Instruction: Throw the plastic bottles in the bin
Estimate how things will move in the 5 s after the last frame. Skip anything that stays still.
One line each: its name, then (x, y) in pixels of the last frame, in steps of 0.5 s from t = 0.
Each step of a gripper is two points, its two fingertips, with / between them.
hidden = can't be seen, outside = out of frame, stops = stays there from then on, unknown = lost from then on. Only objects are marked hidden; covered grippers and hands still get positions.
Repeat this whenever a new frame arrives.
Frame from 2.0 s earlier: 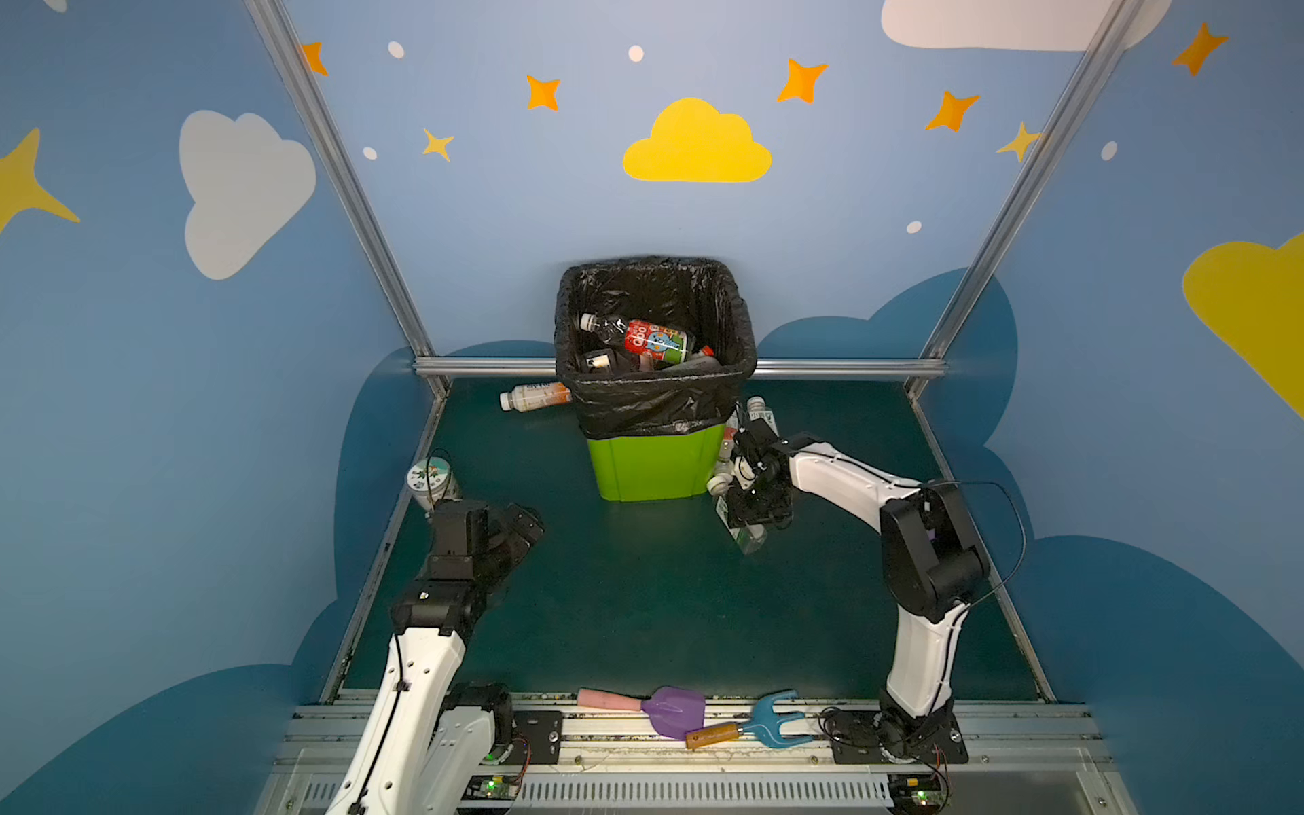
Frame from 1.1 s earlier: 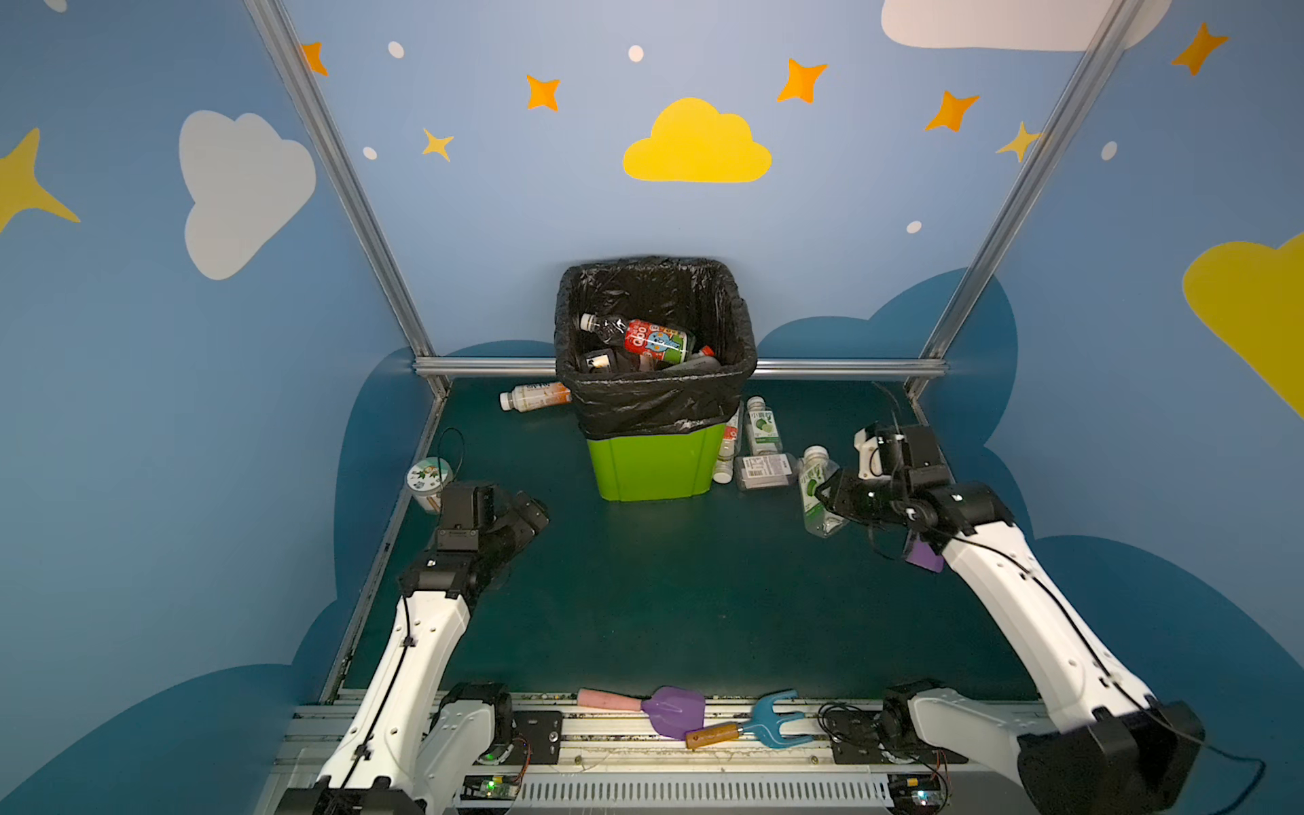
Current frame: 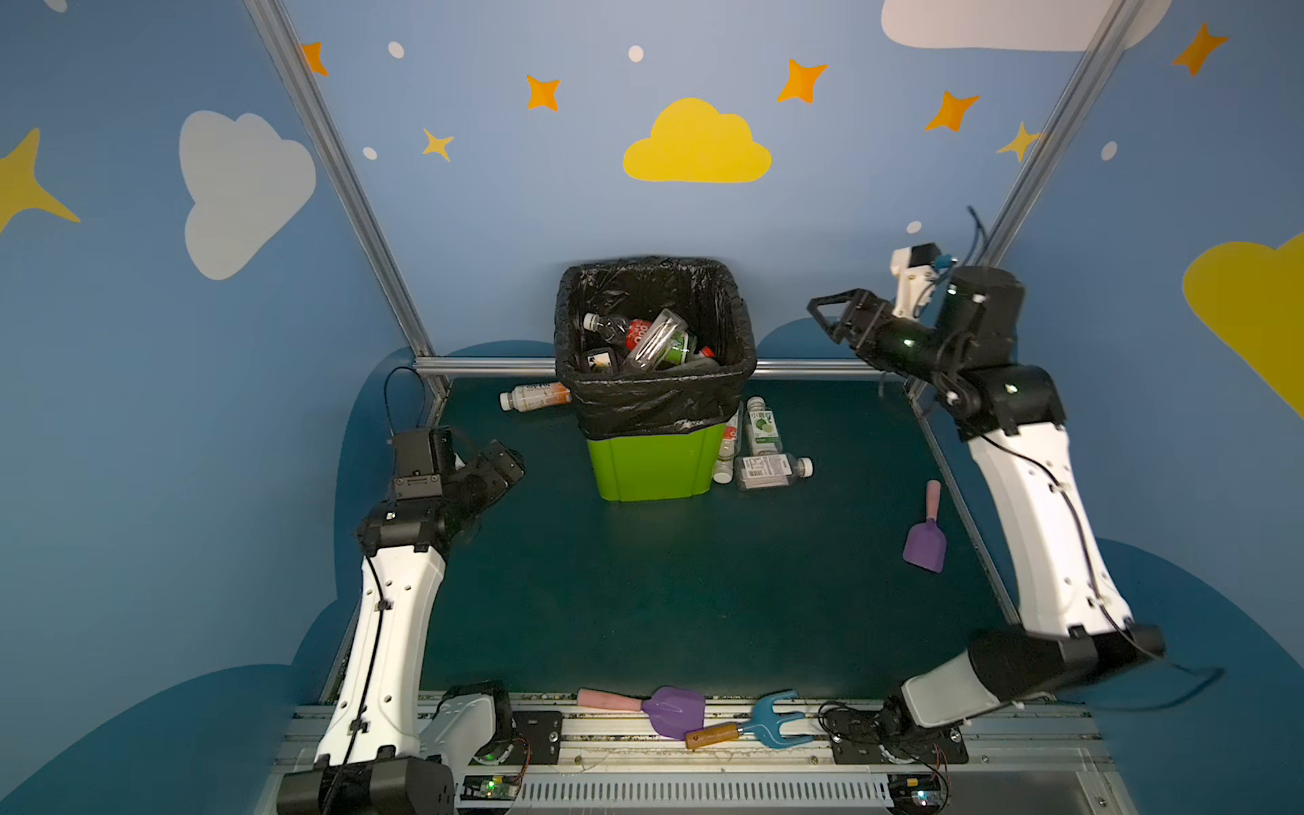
robot's left gripper: (479, 492)/(521, 458) (478, 440)/(519, 411) (499, 438)/(517, 407) (495, 406)/(503, 384) (495, 423)/(501, 401) (495, 412)/(499, 390) (499, 401)/(503, 377) (500, 405)/(504, 383) stops
robot's right gripper: (812, 304)/(840, 323) (842, 376)/(871, 393) (848, 386)/(875, 405) (844, 369)/(863, 391) (844, 365)/(861, 389) (839, 356)/(854, 380) (840, 363)/(855, 388) (850, 363)/(864, 389) (857, 368)/(870, 395) stops

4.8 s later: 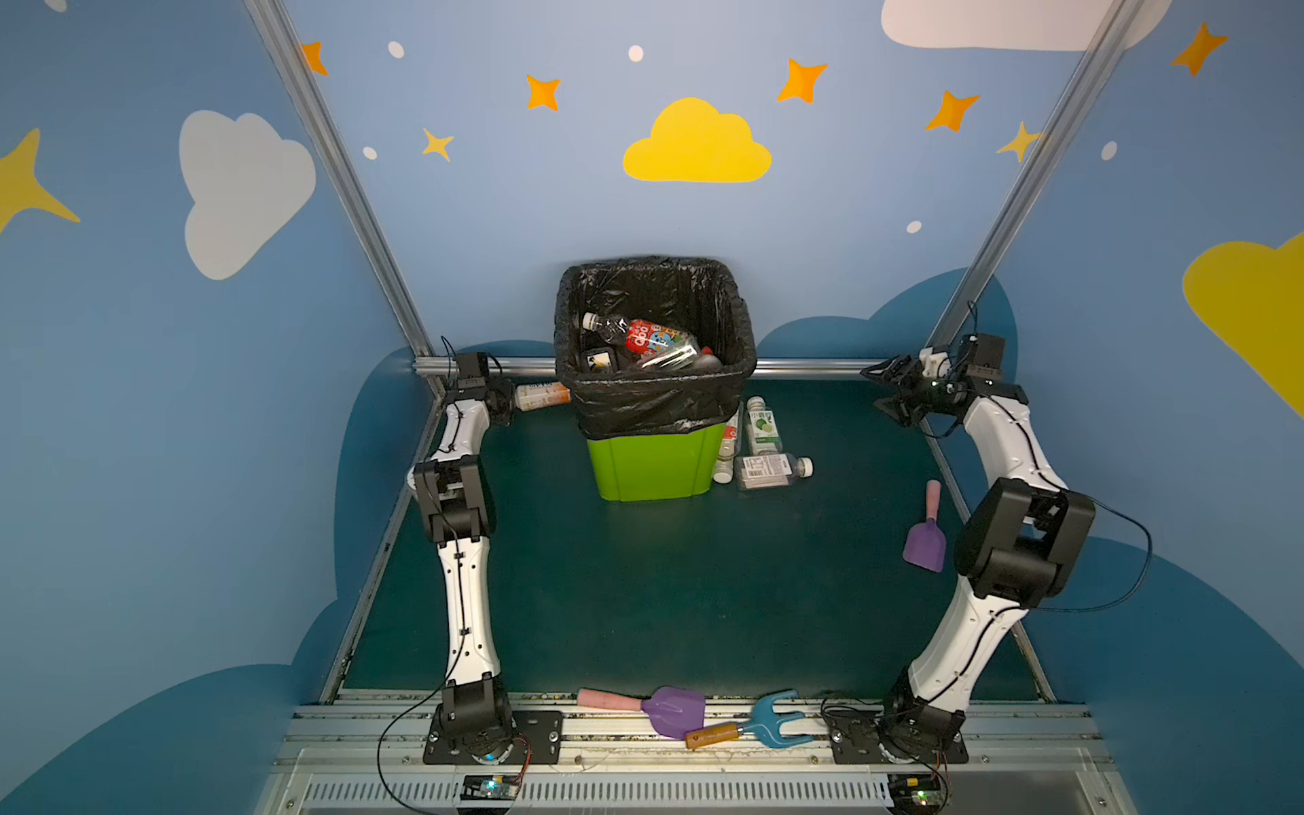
bottle with orange and white label: (538, 397) (538, 401) (536, 414) (490, 392) (497, 317) (586, 269) (633, 331) stops
robot's left gripper: (509, 405)/(511, 390) (507, 407)/(510, 393) (494, 417)/(499, 402) (443, 388)/(452, 371) (356, 315)/(371, 296) (533, 221)/(587, 201) (445, 304)/(518, 288) (529, 523)/(577, 500) (573, 523)/(618, 503) (551, 512)/(591, 482) (512, 513)/(544, 473)
robot's right gripper: (865, 372)/(877, 399) (865, 369)/(876, 397) (866, 377)/(878, 405) (864, 384)/(876, 412) (853, 385)/(866, 412) (841, 384)/(855, 410) (841, 395)/(859, 420) (803, 430)/(821, 448) (743, 415)/(766, 429) (718, 420)/(746, 428) (718, 426)/(745, 431)

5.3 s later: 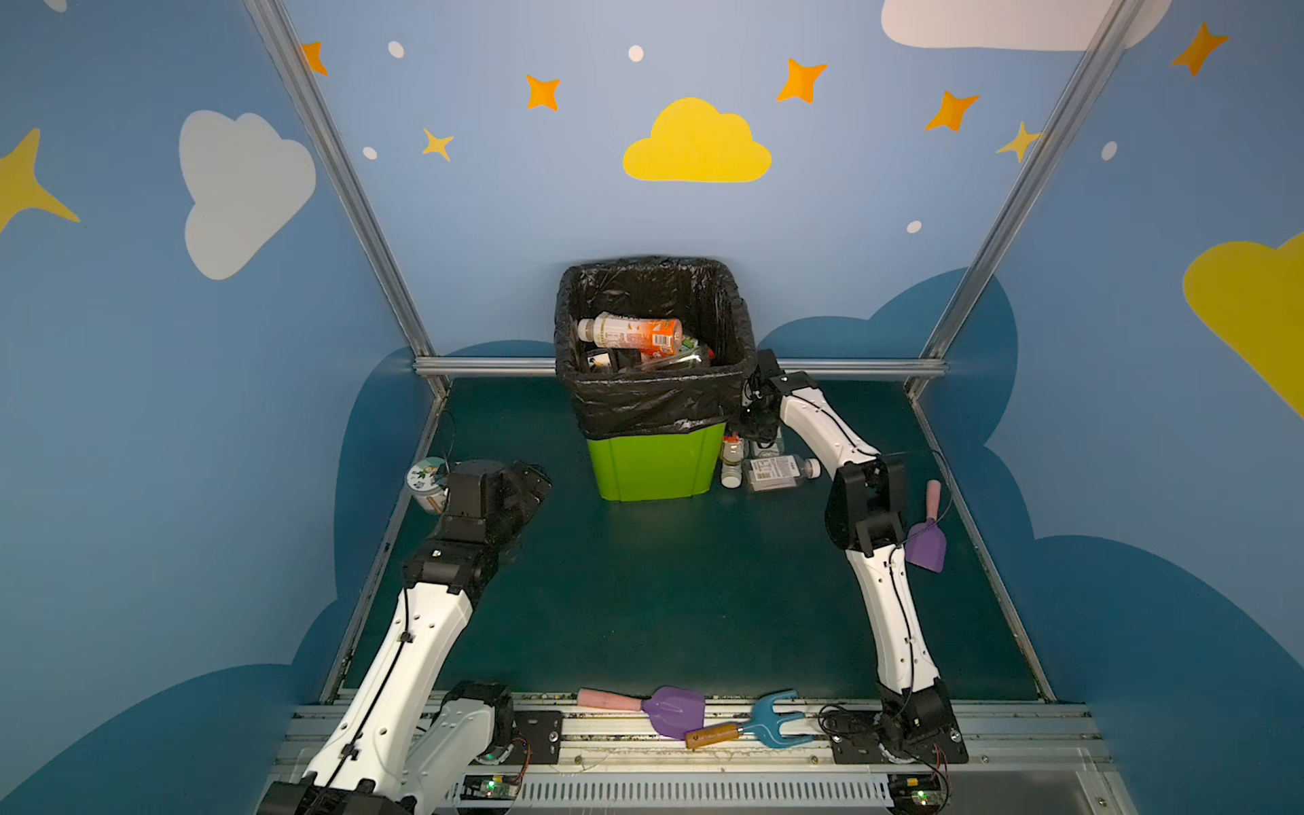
tall clear bottle with red and white label: (733, 446) (746, 440) (765, 426) (809, 377) (817, 314) (759, 398) (749, 420) stops
square clear bottle with white label: (780, 473) (790, 476) (795, 479) (795, 479) (795, 479) (795, 479) (795, 479) (795, 479) (795, 491) (799, 542) (801, 541)
robot's left gripper: (512, 511)/(544, 471) (508, 492)/(540, 453) (509, 479)/(541, 441) (502, 464)/(537, 426) (500, 453)/(535, 415) (495, 431)/(532, 394) (494, 436)/(536, 404) (546, 522)/(591, 500) (551, 542)/(598, 520) (567, 545)/(614, 527) (656, 504)/(704, 505)
robot's right gripper: (724, 431)/(747, 435) (743, 440)/(760, 447) (766, 407)/(781, 417) (821, 380)/(833, 393) (884, 291)/(897, 302) (747, 268)/(761, 278) (807, 340)/(826, 355) (833, 431)/(843, 439) (807, 451)/(817, 458) (753, 504)/(762, 512) (812, 438)/(830, 456)

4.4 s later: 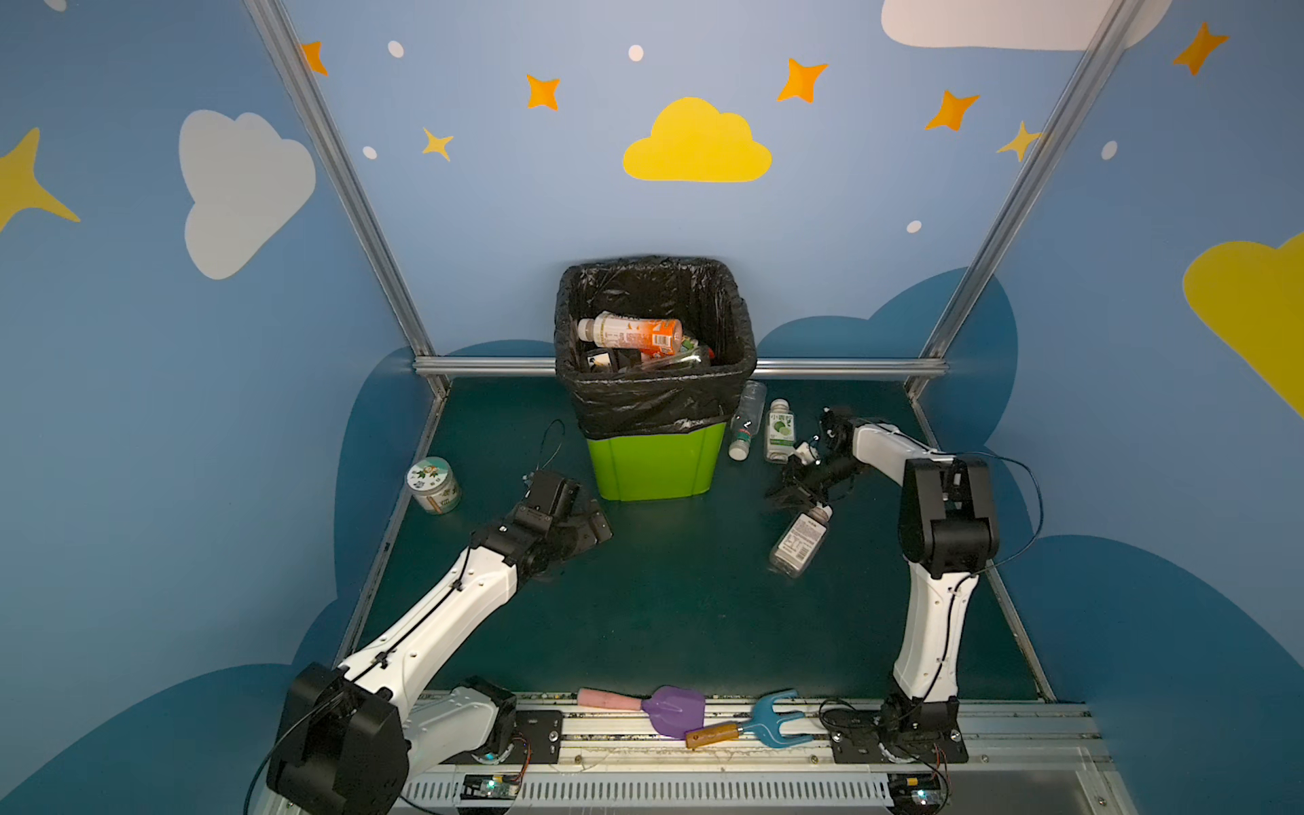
square clear bottle with white label: (799, 542) (801, 541) (802, 540) (800, 543) (799, 541) (810, 498) (793, 364) (694, 236) (692, 296) (691, 332) (691, 332)
robot's left gripper: (561, 544)/(608, 524) (633, 517)/(681, 514) (741, 524)/(784, 545) (780, 522)/(821, 549) (786, 534)/(807, 550) (787, 505)/(810, 524) (752, 359)/(788, 389) (642, 234)/(704, 255) (547, 276)/(623, 288) (483, 504)/(531, 473) (507, 536)/(544, 497)
robot's right gripper: (764, 498)/(774, 505) (781, 449)/(798, 465) (862, 440)/(882, 465) (862, 452)/(879, 477) (878, 454)/(893, 480) (890, 459)/(903, 486) (899, 449)/(911, 477) (889, 444)/(901, 471) (888, 439)/(901, 466) (832, 416)/(854, 437) (781, 425)/(813, 438)

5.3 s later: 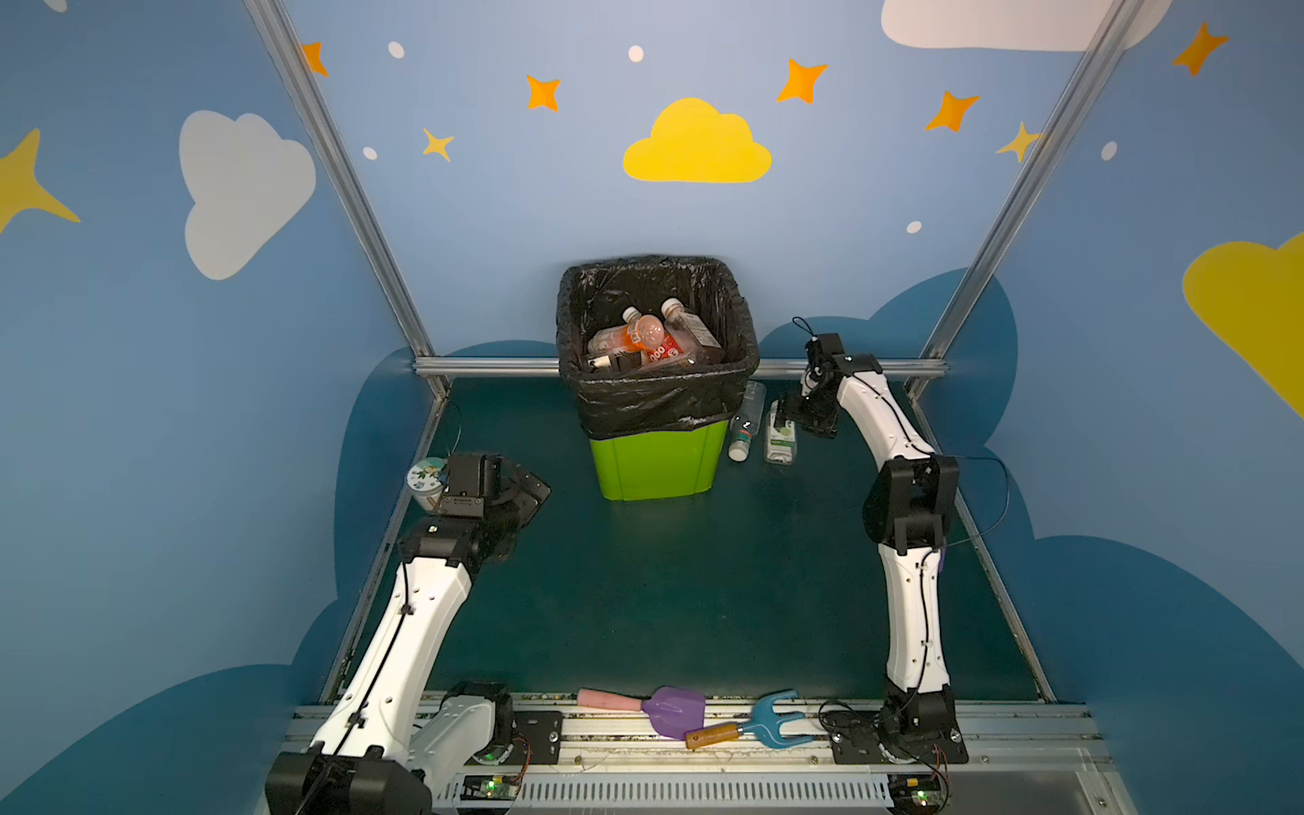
small clear bottle with lime label: (780, 432) (780, 432) (783, 432) (801, 425) (809, 338) (735, 260) (665, 313) stops
robot's right gripper: (775, 424)/(808, 433) (765, 443)/(797, 450) (769, 441)/(796, 445) (776, 444)/(801, 452) (825, 345)/(850, 358) (757, 243)/(776, 255) (829, 321)/(848, 345) (786, 371)/(812, 391) (741, 395)/(772, 412) (729, 406)/(767, 416) (734, 419)/(769, 428)

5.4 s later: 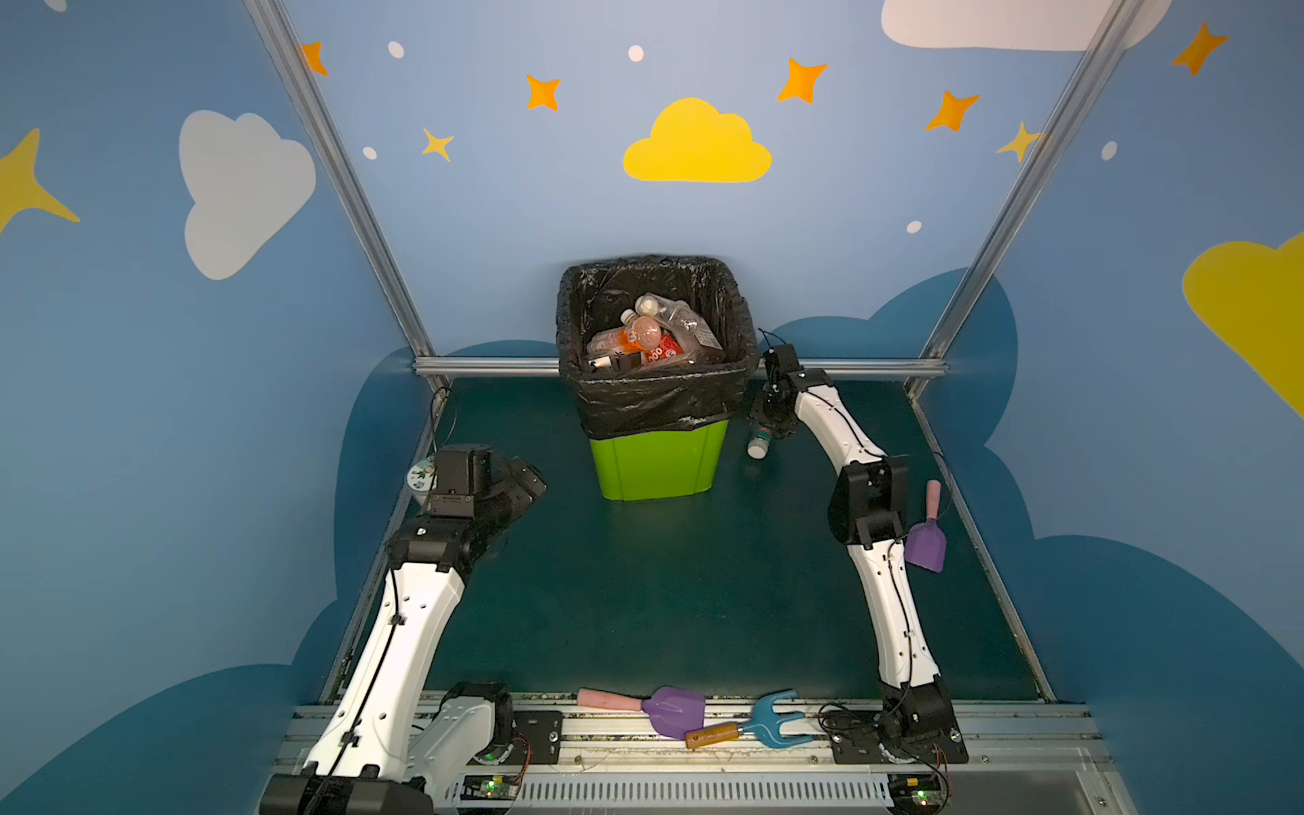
tall clear bottle with red and white label: (766, 418) (755, 361) (744, 305) (665, 409) (573, 712) (593, 753) (591, 744) (592, 743) (598, 740) (603, 707) (600, 656)
robot's left gripper: (498, 510)/(539, 474) (511, 506)/(551, 473) (520, 494)/(560, 463) (524, 490)/(564, 461) (556, 514)/(599, 488) (552, 506)/(600, 486) (540, 666)/(581, 651) (553, 751)/(612, 733) (586, 761)/(643, 736) (588, 761)/(624, 742) (590, 733)/(620, 717)
robot's right gripper: (753, 417)/(774, 425) (807, 415)/(828, 428) (823, 340)/(844, 353) (740, 229)/(761, 239) (764, 332)/(789, 346) (732, 480)/(762, 482) (766, 550)/(798, 549) (788, 561)/(816, 562) (795, 570)/(822, 571) stops

